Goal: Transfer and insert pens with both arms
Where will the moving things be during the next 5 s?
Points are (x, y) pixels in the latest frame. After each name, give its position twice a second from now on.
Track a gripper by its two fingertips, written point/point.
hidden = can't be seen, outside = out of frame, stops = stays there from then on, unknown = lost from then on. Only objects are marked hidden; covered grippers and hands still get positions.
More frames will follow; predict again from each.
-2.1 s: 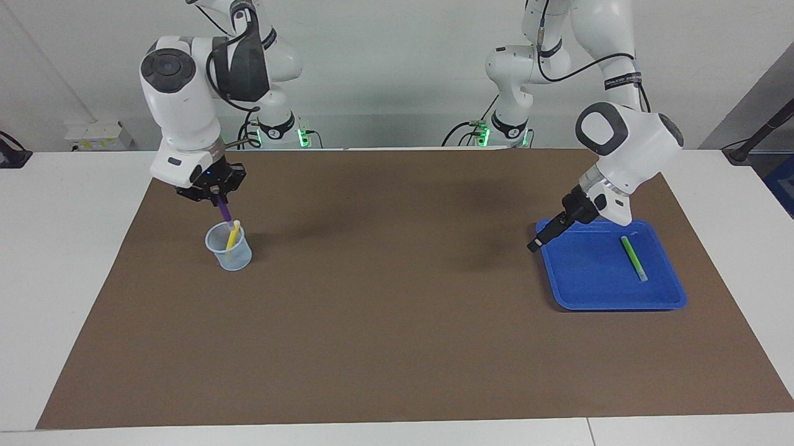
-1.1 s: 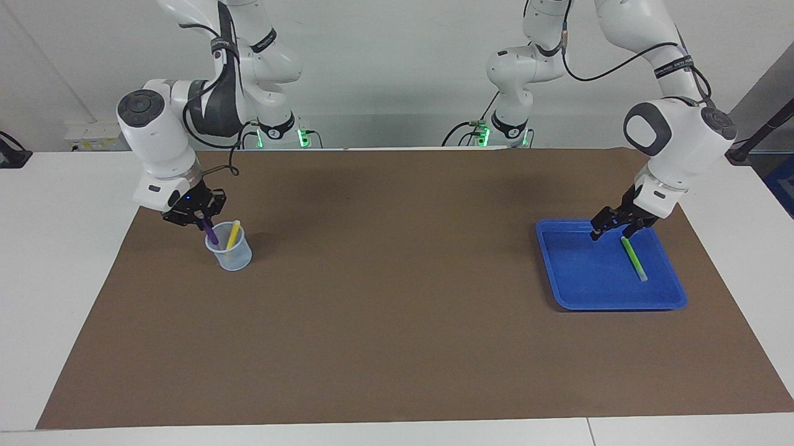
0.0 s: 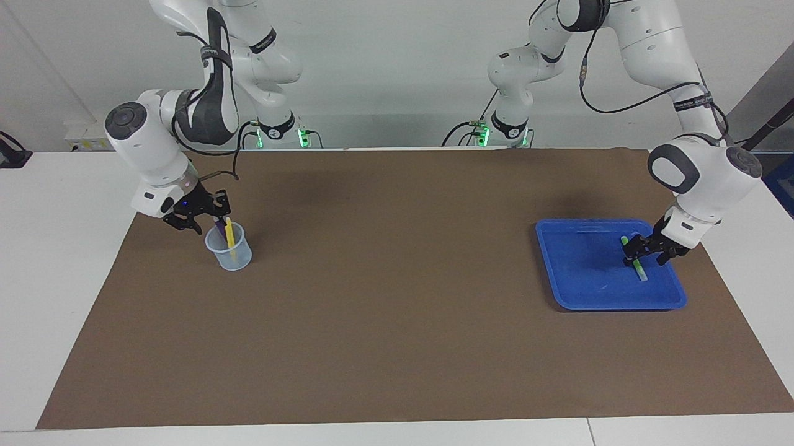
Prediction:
green pen: (634, 258) (634, 258) (634, 258) (634, 258) (633, 258) (631, 258) (631, 258) (624, 256) (603, 258) (580, 260) (557, 260)
robot's left gripper: (628, 264)/(659, 263) (629, 271)/(660, 270) (631, 273)/(657, 272) (631, 275)/(657, 274) (634, 278)/(651, 277) (640, 279)/(645, 278) (640, 279)/(645, 279) (634, 278)/(639, 278) (621, 281)/(624, 279) (601, 281)/(602, 278) (579, 282)/(578, 278)
robot's right gripper: (204, 232)/(223, 225) (193, 229)/(228, 217) (226, 224)/(261, 211) (299, 209)/(333, 203) (341, 199)/(369, 199) (370, 200)/(396, 202) (390, 202)/(415, 204) (394, 206)/(418, 209) stops

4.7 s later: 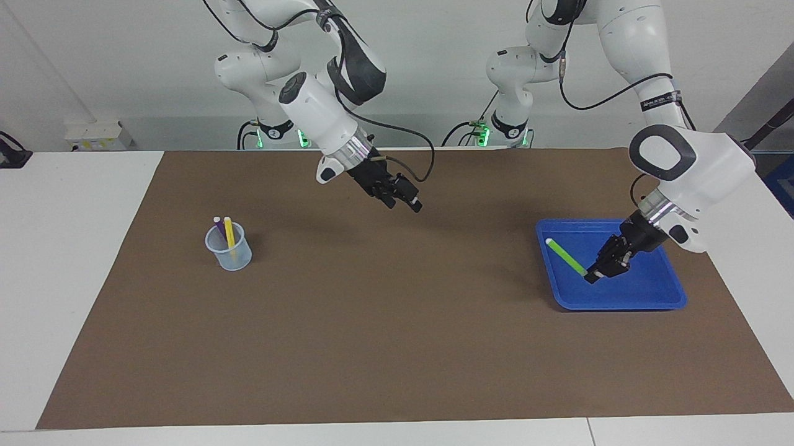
green pen: (569, 260) (545, 260) (508, 250) (471, 240) (463, 235) (462, 234) (462, 231) (462, 231) (462, 231) (463, 232) (429, 233)
robot's left gripper: (591, 281)/(591, 278) (560, 281)/(559, 277) (506, 271)/(505, 266) (488, 263)/(488, 259) (477, 255)/(477, 251) (477, 254)/(477, 250) (478, 252)/(477, 248) (478, 252)/(477, 248) (479, 252)/(479, 248) (478, 253)/(477, 246) (482, 257)/(478, 235)
robot's right gripper: (394, 206)/(418, 210) (396, 207)/(418, 211) (411, 208)/(432, 210) (420, 208)/(440, 209) (437, 220)/(458, 220) (438, 222)/(460, 223) (442, 222)/(461, 223) (448, 223)/(460, 224) (452, 225)/(456, 225) (452, 225)/(456, 225) (441, 228)/(447, 228)

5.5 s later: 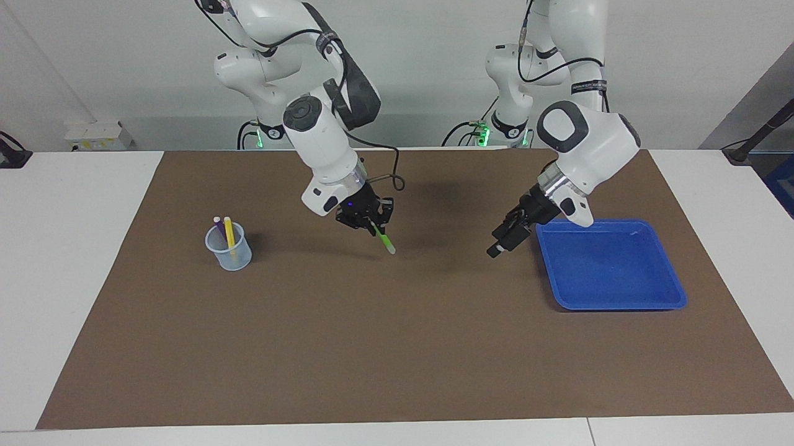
green pen: (381, 234) (297, 218) (228, 222) (226, 217) (224, 210) (218, 218) (215, 230) (219, 237) stops
robot's left gripper: (488, 256)/(490, 238) (538, 246)/(555, 237) (579, 241)/(607, 237) (606, 230)/(641, 227) (615, 212)/(654, 208) (618, 192)/(661, 188) (608, 175)/(651, 172) stops
robot's right gripper: (380, 234)/(387, 233) (289, 218)/(296, 216) (221, 223)/(229, 220) (220, 217)/(228, 214) (216, 205)/(224, 203) (207, 220)/(215, 217) (209, 229)/(216, 227) (202, 230)/(220, 224) (193, 208)/(232, 193) (199, 163)/(241, 151) (188, 176)/(232, 164)

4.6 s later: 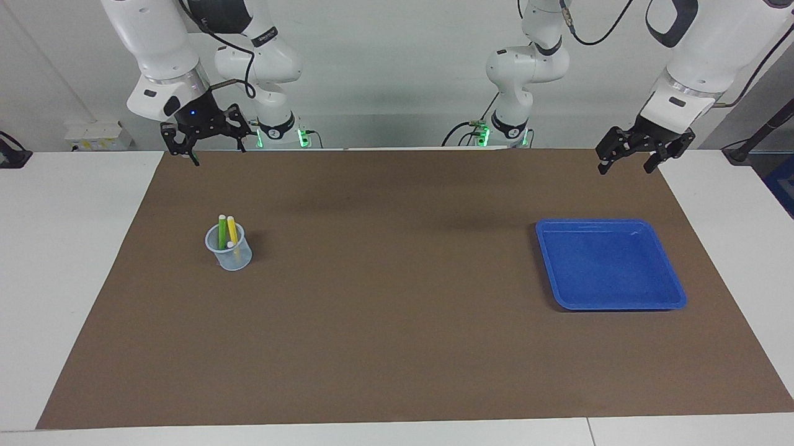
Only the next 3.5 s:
robot's right gripper: (196, 161)/(239, 149) (189, 178)/(233, 166) (193, 181)/(238, 171) (191, 179)/(236, 171) (185, 179)/(230, 173) stops

